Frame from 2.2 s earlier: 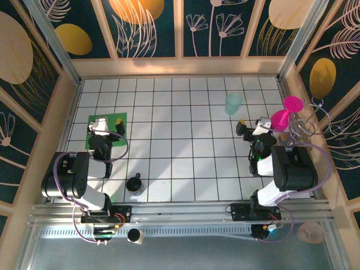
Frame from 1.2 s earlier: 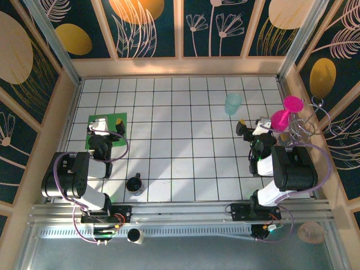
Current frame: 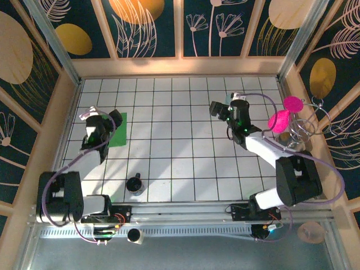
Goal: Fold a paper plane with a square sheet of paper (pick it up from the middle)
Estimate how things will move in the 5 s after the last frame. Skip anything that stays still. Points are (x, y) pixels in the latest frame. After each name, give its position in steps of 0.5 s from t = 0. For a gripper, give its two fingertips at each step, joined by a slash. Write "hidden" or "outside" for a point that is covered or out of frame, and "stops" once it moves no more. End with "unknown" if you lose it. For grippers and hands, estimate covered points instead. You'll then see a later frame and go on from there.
green square sheet of paper: (107, 130) (107, 130) (109, 130) (127, 130) (158, 137) (169, 143) (172, 143) (176, 143) (181, 144) stops
robot's left gripper: (97, 122)/(113, 112) (106, 120)/(121, 110) (114, 126)/(127, 118) (133, 127)/(143, 121) (173, 138)/(181, 133) (152, 119)/(162, 112) (134, 125)/(149, 116) (134, 125)/(149, 117) (156, 127)/(169, 124) (172, 136)/(183, 134) (171, 140)/(183, 137)
robot's right gripper: (215, 103)/(232, 107) (205, 109)/(220, 114) (205, 111)/(220, 116) (205, 111)/(220, 117) (209, 111)/(222, 118) (175, 130)/(184, 132) (162, 150)/(171, 149) (172, 157)/(180, 155) (192, 135)/(201, 138) (193, 142)/(200, 145) (194, 143)/(199, 145)

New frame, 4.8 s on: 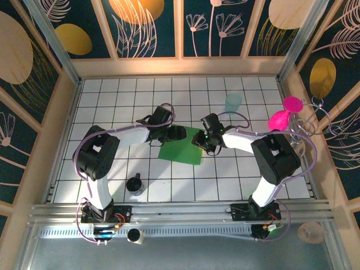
green square sheet of paper: (183, 144) (181, 142) (180, 142) (179, 144) (177, 143) (177, 141) (176, 140) (180, 130) (192, 118) (192, 119) (191, 126)
robot's left gripper: (172, 137)/(184, 135) (171, 140)/(184, 138) (169, 141)/(181, 138) (166, 148)/(178, 143) (166, 148)/(178, 143) (166, 148)/(178, 143) (167, 147)/(176, 144) (176, 133)/(180, 131) (185, 121)/(187, 119) (183, 122)/(186, 120) (181, 129)/(184, 126)
robot's right gripper: (194, 143)/(199, 146) (192, 142)/(196, 144) (194, 140)/(198, 143) (190, 146)/(194, 148) (188, 147)/(193, 150) (184, 146)/(187, 148) (184, 146)/(187, 147) (200, 122)/(206, 127) (199, 117)/(203, 122) (199, 120)/(200, 123) (198, 125)/(198, 125)

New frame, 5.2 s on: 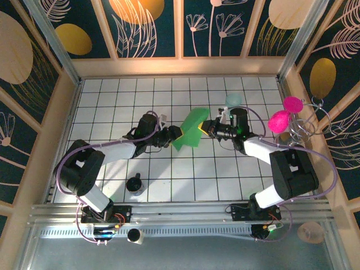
green square sheet of paper: (191, 129) (199, 127) (192, 131) (184, 133) (182, 135) stops
robot's left gripper: (177, 138)/(182, 133) (165, 132)/(175, 126) (162, 134)/(173, 126) (161, 137)/(172, 130) (164, 140)/(174, 134) (170, 135)/(179, 133) (173, 137)/(179, 136) stops
robot's right gripper: (199, 126)/(199, 126) (204, 120)/(204, 120) (190, 124)/(190, 124) (181, 126)/(181, 126) (184, 132)/(184, 132) (186, 133)/(186, 133) (186, 133)/(186, 134) (197, 126)/(200, 128) (200, 129)/(202, 130) (198, 130)/(200, 132) (192, 135)/(193, 136)

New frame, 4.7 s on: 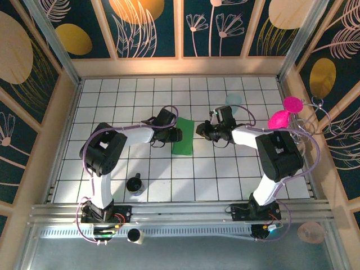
robot's left gripper: (172, 139)/(179, 138) (172, 139)/(179, 138) (172, 139)/(179, 138) (167, 135)/(175, 134) (179, 130)/(183, 129) (183, 140)/(185, 139) (178, 141)/(180, 140) (177, 141)/(179, 141) (167, 140)/(169, 140) (183, 136)/(184, 136) (173, 137)/(174, 136)
robot's right gripper: (195, 131)/(197, 133) (189, 136)/(190, 137) (188, 138)/(189, 139) stops

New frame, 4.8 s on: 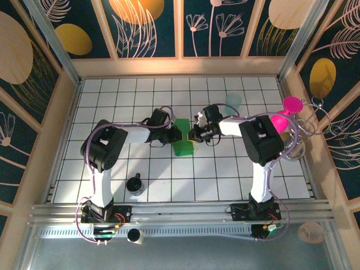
robot's left gripper: (180, 138)/(181, 138) (162, 133)/(164, 133) (175, 131)/(176, 130) (172, 133)/(173, 132) (161, 125)/(162, 125) (176, 126)/(178, 125) (170, 123)/(171, 122) (162, 114)/(164, 113) (172, 123)/(174, 122) (160, 117)/(163, 116) (173, 129)/(175, 129)

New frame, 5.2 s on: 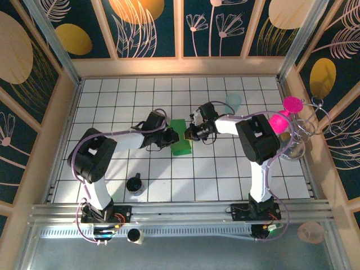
robot's left gripper: (177, 140)/(178, 140) (176, 146)/(178, 146) (167, 147)/(168, 146) (181, 144)/(182, 144) (174, 154)/(175, 153) (169, 148)/(171, 147) (168, 137)/(175, 134) (171, 138)/(177, 134) (173, 133)/(179, 129) (172, 135)/(177, 133) (171, 136)/(176, 133)
robot's right gripper: (185, 140)/(186, 140) (185, 140)/(186, 140) (185, 140)/(186, 140) (185, 140)/(186, 140) (185, 140)/(186, 140) (184, 138)/(184, 138) (187, 125)/(192, 127) (189, 134)/(203, 140) (190, 131)/(200, 137) (188, 135)/(195, 140) (187, 143)/(193, 147)

